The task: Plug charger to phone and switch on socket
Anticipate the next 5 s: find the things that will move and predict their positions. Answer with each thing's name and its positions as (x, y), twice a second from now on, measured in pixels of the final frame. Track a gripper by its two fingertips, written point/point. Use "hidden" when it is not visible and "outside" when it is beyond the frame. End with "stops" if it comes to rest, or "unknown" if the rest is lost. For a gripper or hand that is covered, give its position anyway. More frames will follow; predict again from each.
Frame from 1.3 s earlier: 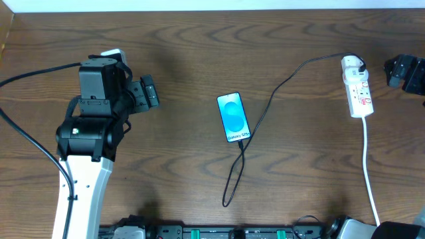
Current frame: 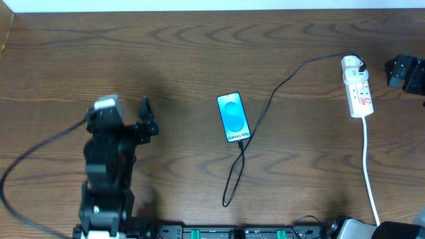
robot's left gripper: (64, 108)/(100, 89) (64, 151)/(95, 129) (76, 147)/(110, 129) stops
robot's right gripper: (388, 64)/outside (388, 64)/outside (388, 64)/outside (388, 64)/outside (388, 64)/outside (388, 64)/outside (351, 51)/(390, 47) (303, 103)/(339, 90) (300, 134)/(334, 124) (305, 139)/(341, 130) (317, 134)/(354, 131)

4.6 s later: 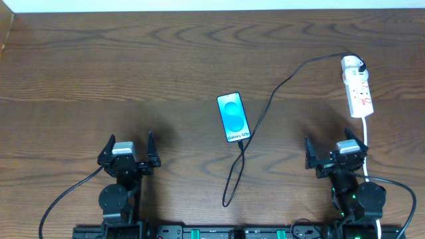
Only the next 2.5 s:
robot's right gripper: (307, 138)/(344, 130) (318, 134)/(355, 132) stops

